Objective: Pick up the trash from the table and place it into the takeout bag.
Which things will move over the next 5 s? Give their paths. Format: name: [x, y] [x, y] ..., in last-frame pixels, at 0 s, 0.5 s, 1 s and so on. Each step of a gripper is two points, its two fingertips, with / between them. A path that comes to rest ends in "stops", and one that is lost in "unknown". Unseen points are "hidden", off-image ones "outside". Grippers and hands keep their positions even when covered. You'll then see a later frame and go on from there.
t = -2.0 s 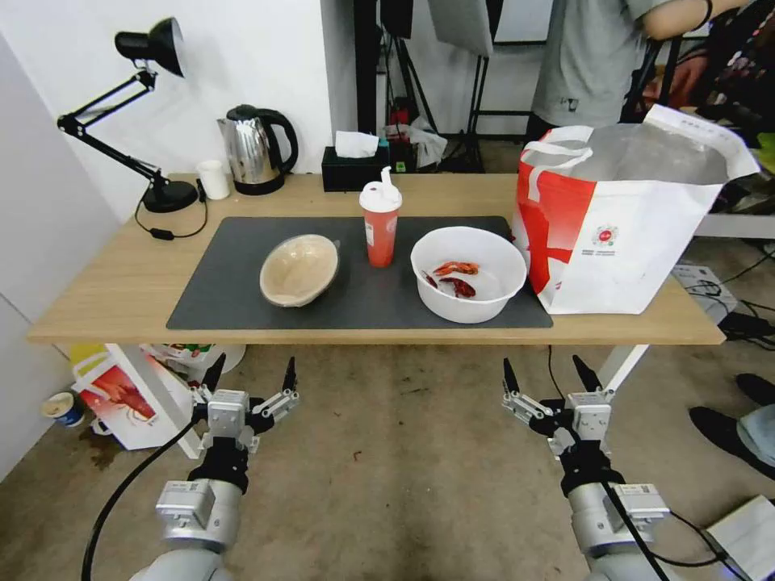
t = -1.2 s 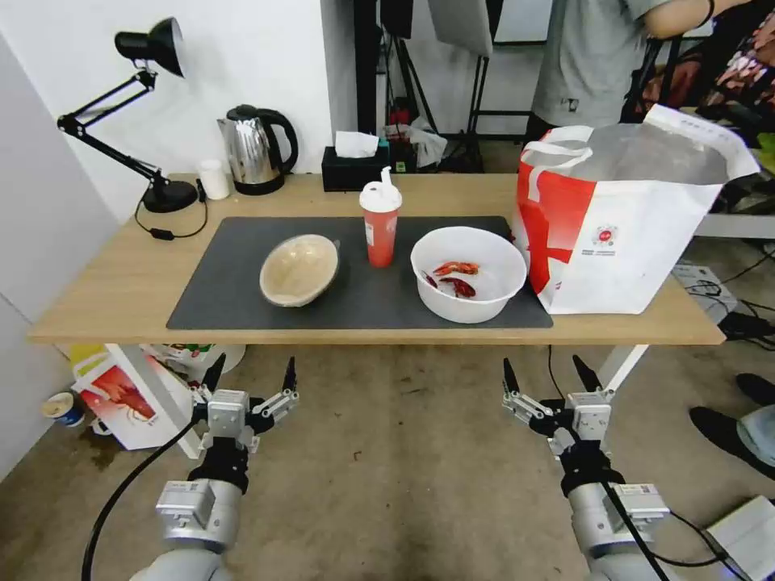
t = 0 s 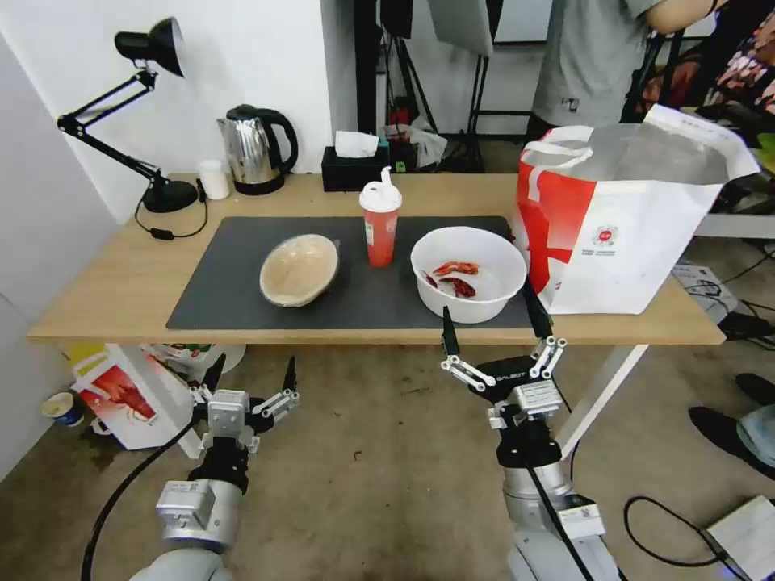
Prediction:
right gripper: [446, 306]/[526, 284] [469, 297]/[555, 277] [494, 271]/[571, 243] [512, 212]/[590, 166] [532, 159]/[615, 92] [523, 183]/[583, 102] [538, 188]/[574, 108] [549, 203]/[561, 128] [541, 241]/[528, 167] [513, 280]/[482, 209] [491, 285]/[459, 223]

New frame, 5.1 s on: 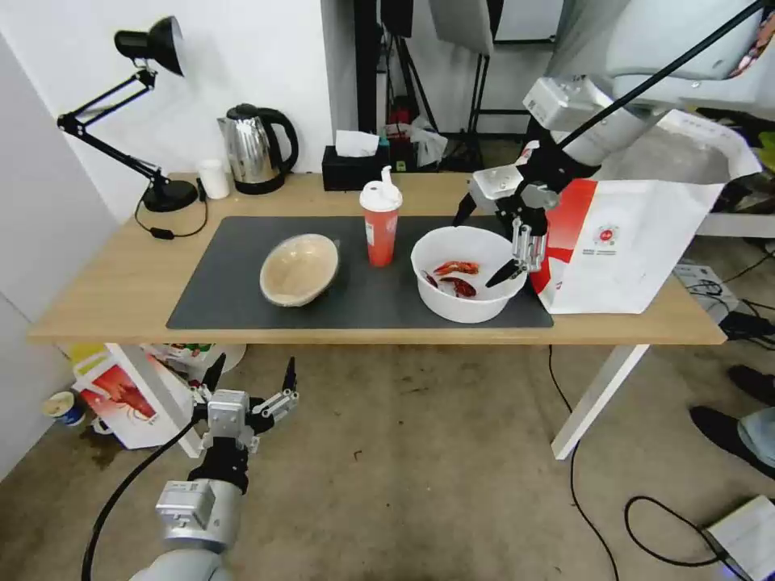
right gripper: [487, 286]/[454, 225] [501, 282]/[469, 225] [510, 292]/[478, 236] [520, 308]/[487, 251] [530, 320]/[496, 264] [529, 315]/[497, 261] [521, 309]/[493, 258] [504, 321]/[476, 273] [496, 319]/[470, 272] [490, 321]/[466, 275] [488, 323]/[464, 278]

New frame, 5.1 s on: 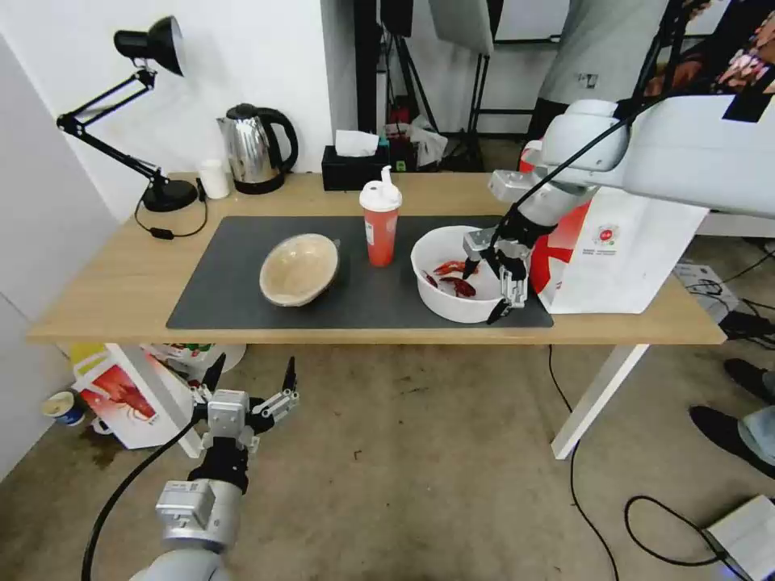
white plastic bowl with crayfish scraps: [469, 274] [469, 274] [469, 274] [469, 274] [464, 272] [459, 270] [459, 269] [460, 266] [461, 260] [459, 261] [456, 267]
right gripper: [488, 323]/[464, 278] [492, 318]/[469, 275] [486, 318]/[465, 275] [481, 315]/[466, 282] [476, 305]/[471, 293] [477, 305]/[475, 299] [480, 298]/[478, 292] [483, 283]/[481, 278] [480, 254]/[478, 249] [477, 255]/[476, 250] [474, 277]/[473, 272]

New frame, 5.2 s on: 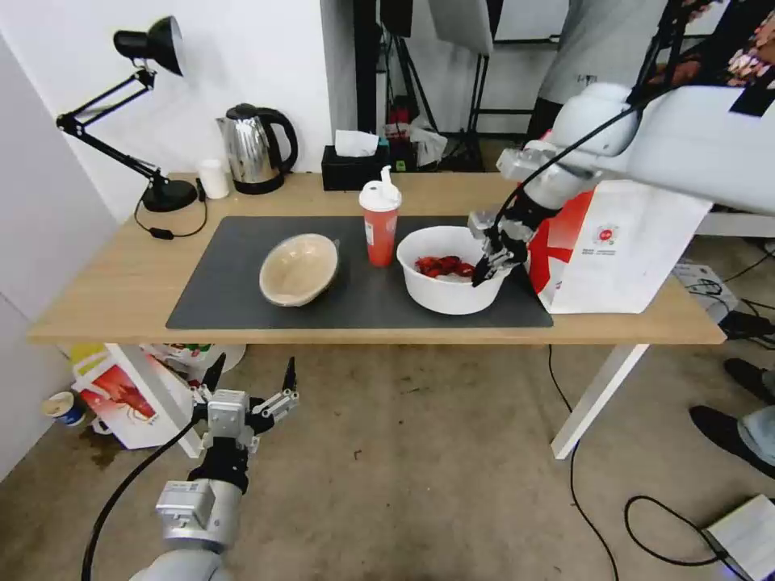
white plastic bowl with crayfish scraps: [454, 269] [456, 259] [456, 256] [454, 239] [451, 219] [449, 171] [476, 132] [504, 77] [546, 69] [594, 92] [618, 114]
right gripper: [473, 286]/[472, 281] [476, 264]/[474, 259] [475, 242]/[473, 237] [472, 220]/[471, 215] [470, 200]/[467, 195] [472, 150]/[470, 145] [503, 106]/[500, 102] [534, 46]/[533, 41] [581, 39]/[580, 34] [628, 68]/[628, 63] [652, 95]/[652, 90]

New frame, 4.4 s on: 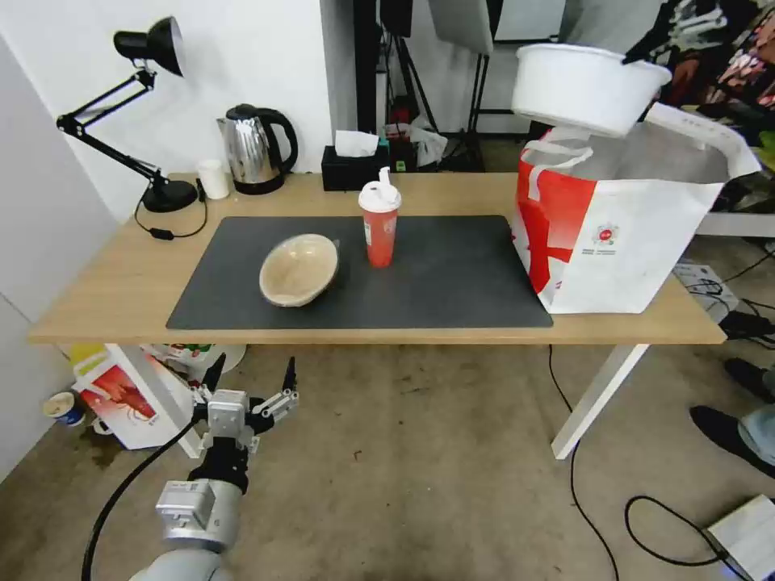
white plastic bowl with crayfish scraps: [589, 88] [616, 106] [622, 144] [621, 148] [619, 153] [621, 156] hidden hidden hidden hidden hidden
right gripper: [622, 63]/[622, 58] [653, 86]/[653, 81] [651, 132]/[651, 127] [641, 149]/[641, 144] [630, 166]/[631, 161] [639, 158]/[642, 131] [649, 162]/[656, 106] [607, 150]/[631, 85] [558, 133]/[604, 70] [524, 159]/[581, 103] [490, 222]/[548, 176]

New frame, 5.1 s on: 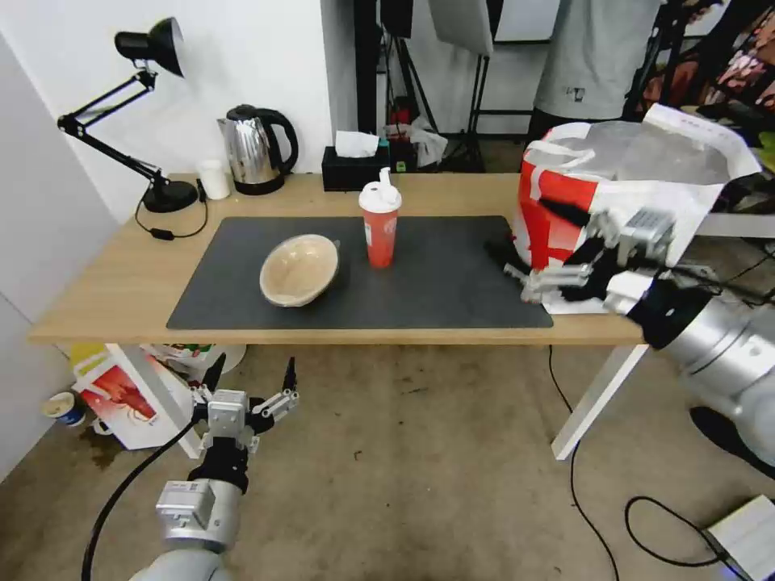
right gripper: [484, 243]/[540, 200] [458, 287]/[509, 248] [440, 301]/[481, 266] [472, 290]/[527, 260] [504, 279]/[574, 253] [528, 276]/[611, 257] [497, 313]/[578, 301] [485, 329]/[566, 323] [489, 339]/[571, 336] stops

